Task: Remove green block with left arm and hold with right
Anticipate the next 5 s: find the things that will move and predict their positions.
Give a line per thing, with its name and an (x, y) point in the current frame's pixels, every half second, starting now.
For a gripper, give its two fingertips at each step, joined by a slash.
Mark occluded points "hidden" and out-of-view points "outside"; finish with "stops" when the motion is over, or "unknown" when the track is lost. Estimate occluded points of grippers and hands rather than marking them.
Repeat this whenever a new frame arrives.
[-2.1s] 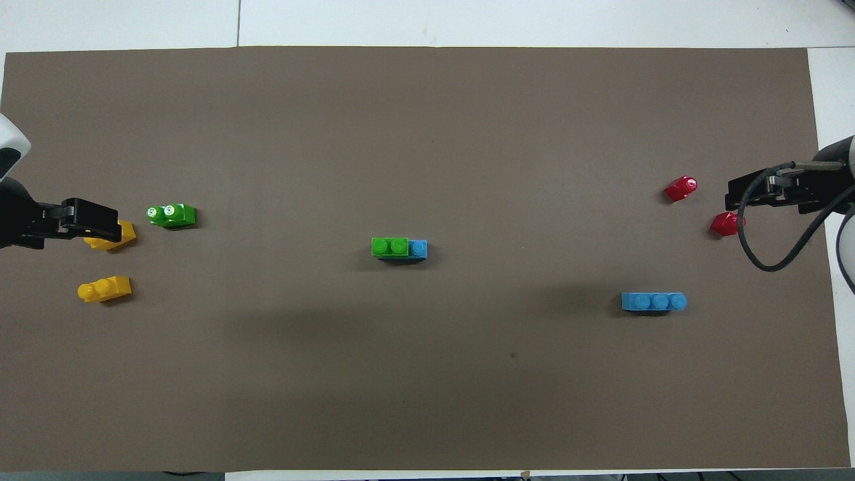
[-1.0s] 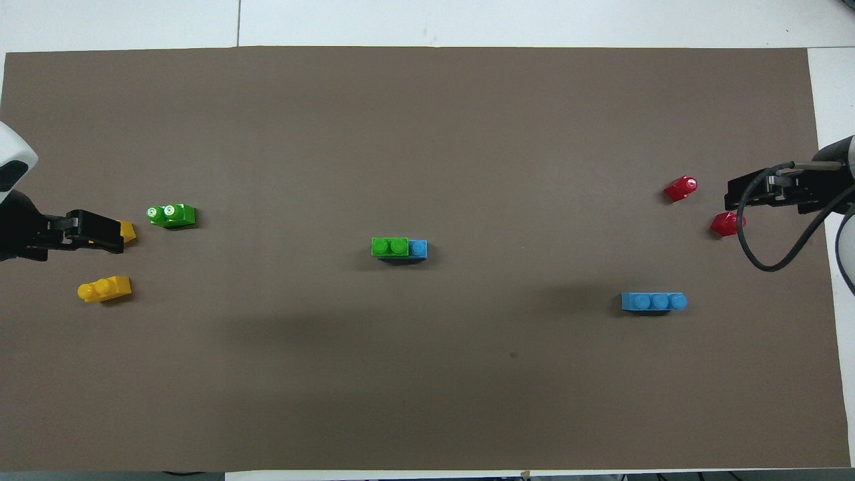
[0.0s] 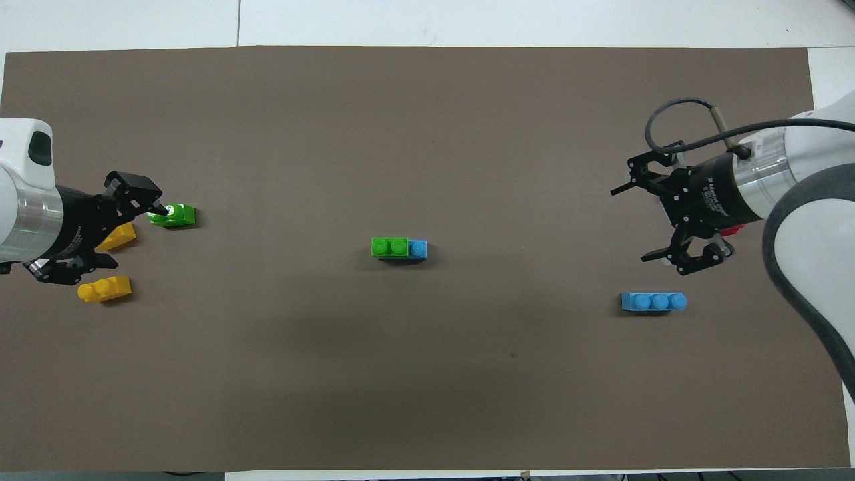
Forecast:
robot's left gripper: (154, 209)/(106, 258) (190, 202)/(175, 267) (282, 213)/(277, 272) (332, 203)/(338, 257) (357, 200)/(368, 253) (380, 219)/(389, 268) (375, 220)/(384, 268) (374, 222)/(383, 270) stops
robot's right gripper: (651, 252)/(622, 193) (562, 243)/(548, 182) (508, 246)/(500, 190) (476, 251)/(471, 198) (453, 258)/(450, 207) (432, 265)/(430, 217) (425, 272)/(423, 225) (424, 272)/(422, 226) (424, 271)/(422, 227) (416, 267)/(415, 237) (416, 258)/(416, 241)

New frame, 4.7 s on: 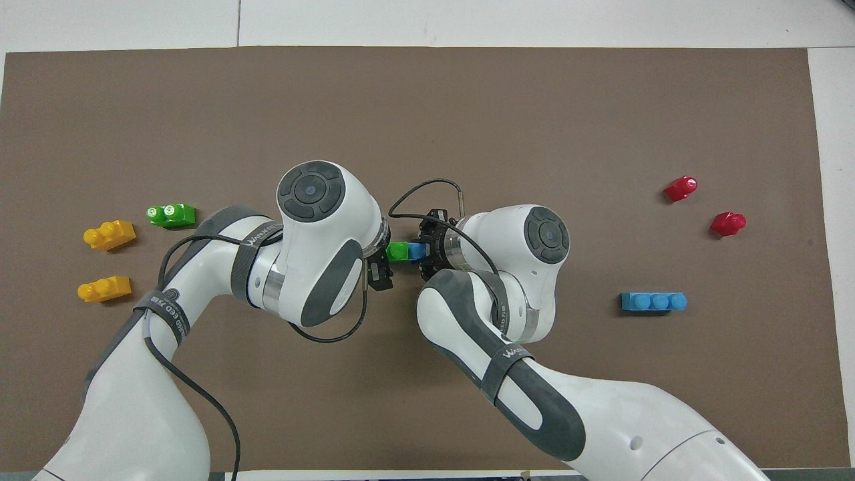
green block: (391, 250) (393, 248) (394, 245) (395, 242) (392, 225) (295, 249) (196, 280) (157, 289) (165, 285) stops
long blue block: (401, 253) (402, 250) (403, 249) (404, 247) (407, 245) (451, 203) (557, 197) (609, 203) (623, 219) (628, 227) (628, 227)
robot's left gripper: (375, 224)/(385, 271) (380, 226)/(389, 274) (382, 236)/(385, 255) (384, 230)/(387, 249) (354, 222)/(354, 242) (281, 239)/(272, 258) (194, 265)/(178, 280) (151, 269)/(132, 277) (166, 270)/(147, 273) (179, 279)/(160, 281) (187, 276)/(146, 279)
robot's right gripper: (415, 259)/(414, 242) (416, 257)/(416, 240) (417, 255)/(417, 238) (417, 253)/(418, 236) (420, 250)/(420, 233) (467, 210)/(467, 192) (567, 205)/(564, 187) (635, 218)/(632, 201) (641, 231)/(638, 214) stops

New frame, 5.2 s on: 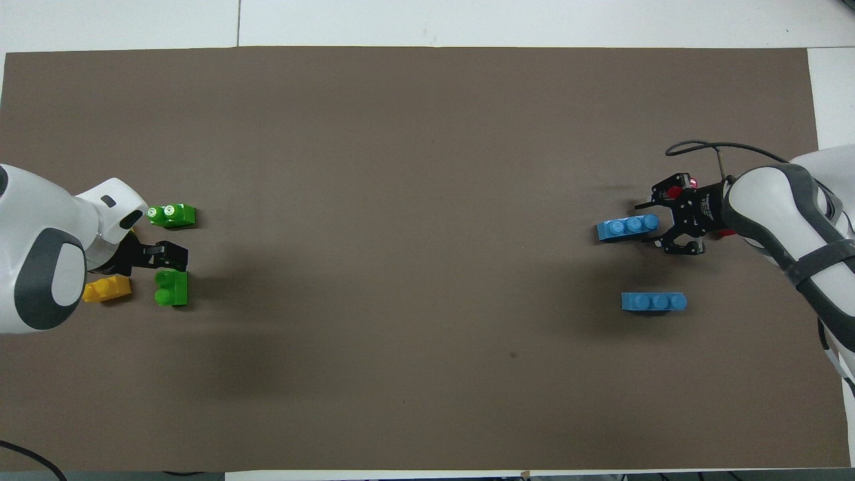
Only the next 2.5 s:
robot's left gripper: (178, 266)/(126, 270) (133, 238)/(72, 244) (95, 216)/(25, 225) (130, 215)/(61, 219) (127, 213)/(58, 218) (120, 216)/(48, 220)
robot's right gripper: (640, 237)/(635, 211) (658, 239)/(649, 191) (687, 227)/(677, 173) (748, 232)/(701, 194) (795, 209)/(730, 202) (805, 201)/(738, 197)

